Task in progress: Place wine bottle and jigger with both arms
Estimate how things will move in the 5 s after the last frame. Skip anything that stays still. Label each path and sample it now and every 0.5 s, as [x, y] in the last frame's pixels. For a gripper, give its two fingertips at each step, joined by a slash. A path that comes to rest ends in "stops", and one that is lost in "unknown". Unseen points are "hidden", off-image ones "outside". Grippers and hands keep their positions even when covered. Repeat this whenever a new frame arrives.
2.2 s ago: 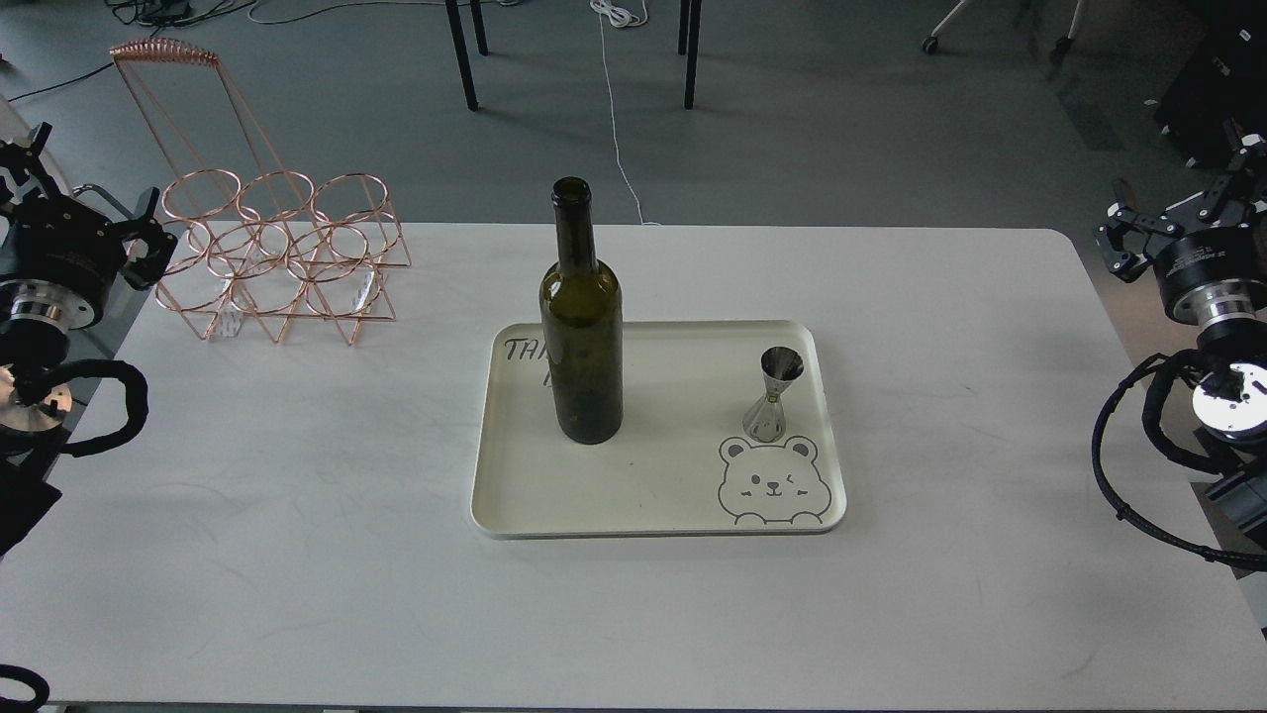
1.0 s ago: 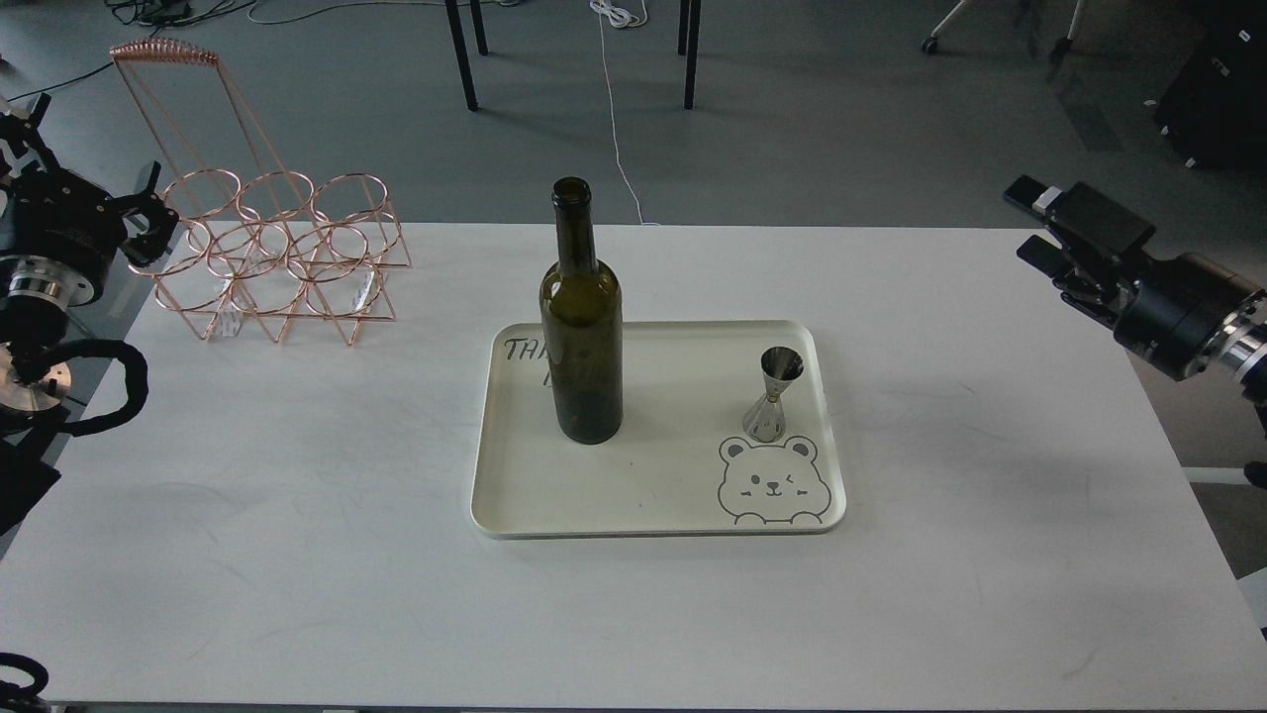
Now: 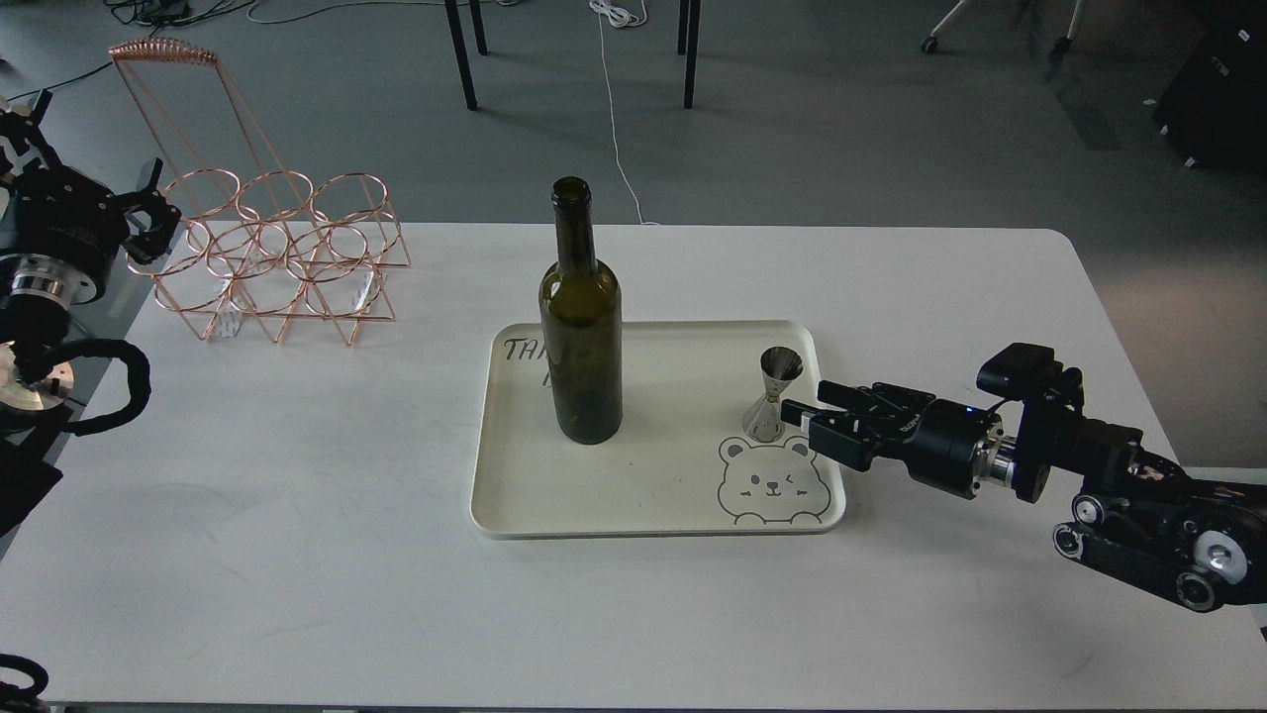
steel jigger: [774, 394] [788, 386] [807, 374] [825, 363] [951, 344] [994, 379] [993, 392] [987, 393] [982, 396] stops
robot's left gripper: [41, 101]/[146, 158] [41, 101]/[145, 158] [29, 99]/[135, 156] [7, 93]/[115, 151] outside/[108, 149] [5, 91]/[114, 149] [6, 90]/[115, 149] [5, 90]/[115, 148] [1, 87]/[111, 145] outside/[94, 140] outside/[46, 67]
robot's right gripper: [787, 416]/[820, 399] [749, 390]/[779, 375] [747, 382]/[751, 380] [789, 322]/[792, 320] [920, 298]/[925, 296] [964, 336]/[973, 332] [966, 356]/[981, 351] [957, 361]/[983, 353] [954, 368]/[993, 355] [992, 373]/[1052, 355] [1107, 176]/[1148, 211]

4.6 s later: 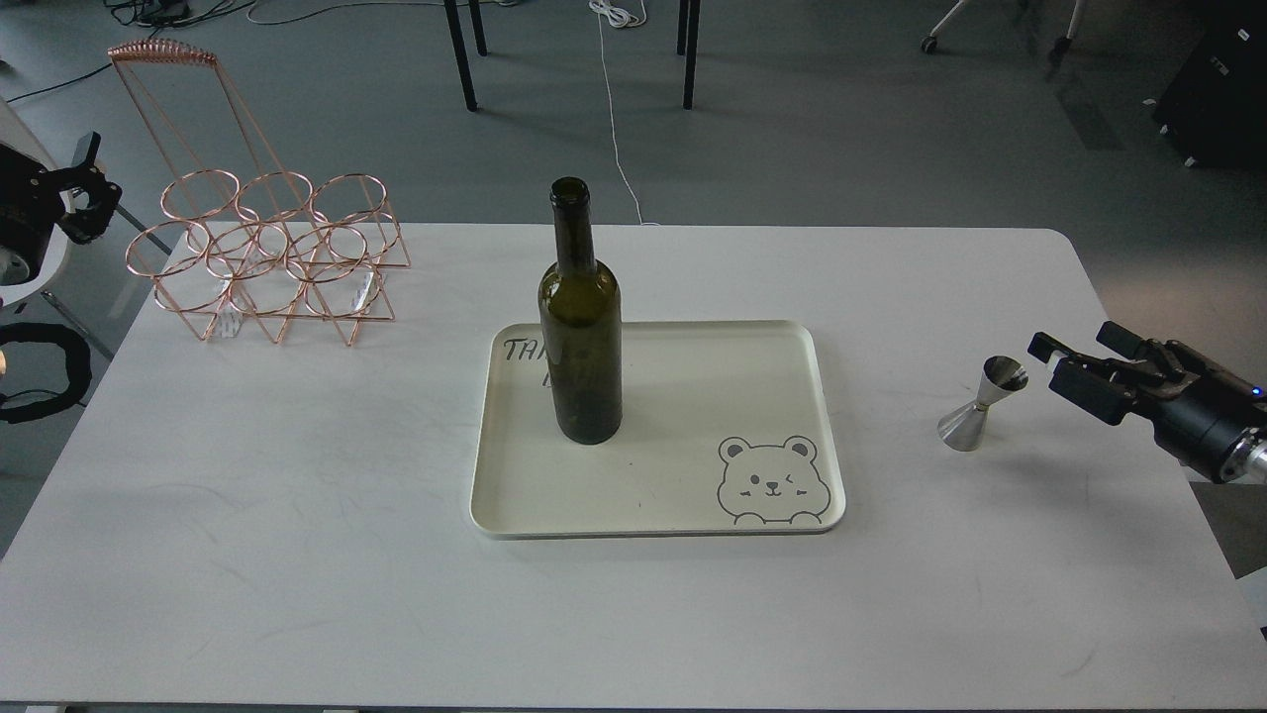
dark green wine bottle: [582, 329] [582, 329] [582, 329] [582, 329] [582, 329] [582, 329] [583, 331] [565, 231] [378, 125] [276, 120] [288, 161]
robot's left gripper: outside/[83, 133] outside/[55, 47] [177, 29]/[199, 124] [443, 247]/[387, 213] [576, 271]/[528, 218] [615, 241]/[572, 198] [617, 230]/[602, 215] [592, 91]/[577, 78] outside outside outside
robot's right gripper: [1030, 349]/[1093, 339] [1125, 109]/[1145, 162] outside/[1225, 101] outside/[1257, 77] outside/[1265, 74] outside/[1257, 76] outside/[1260, 76] outside stops

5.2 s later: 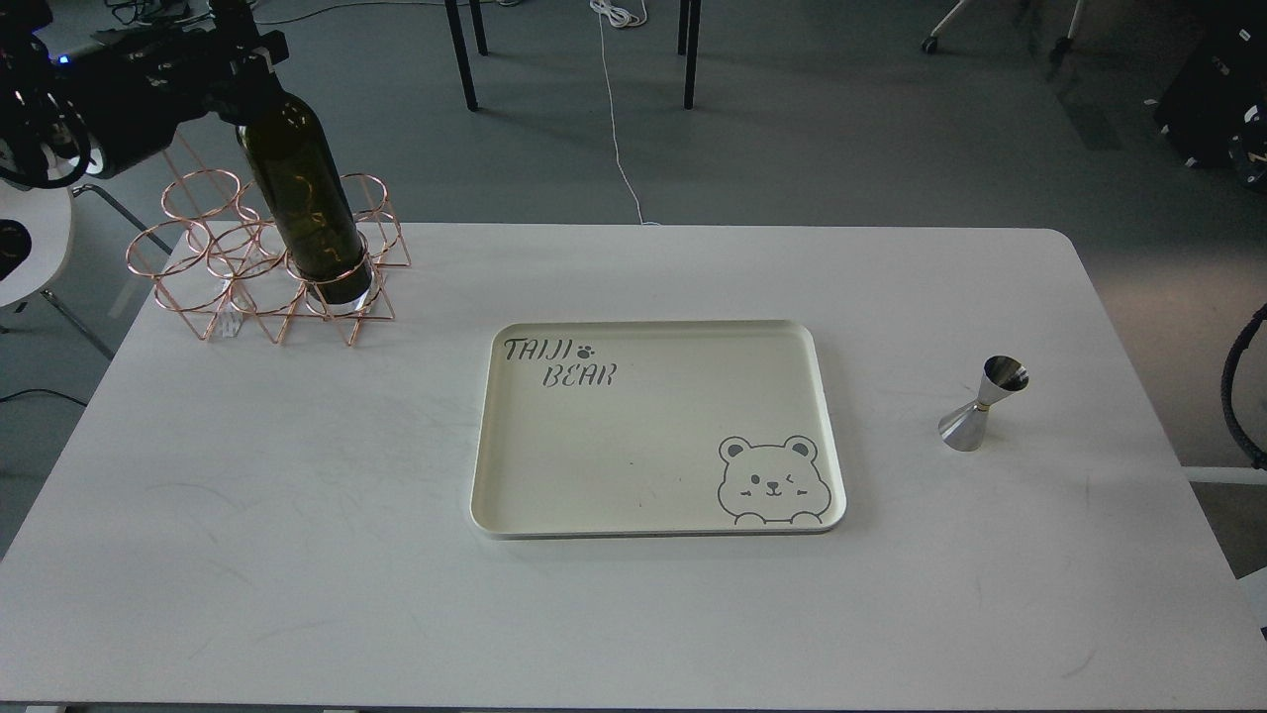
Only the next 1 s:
dark green wine bottle: [297, 176] [311, 220] [311, 220]
robot's left gripper: [278, 33]/[256, 27] [304, 78]/[238, 61] outside

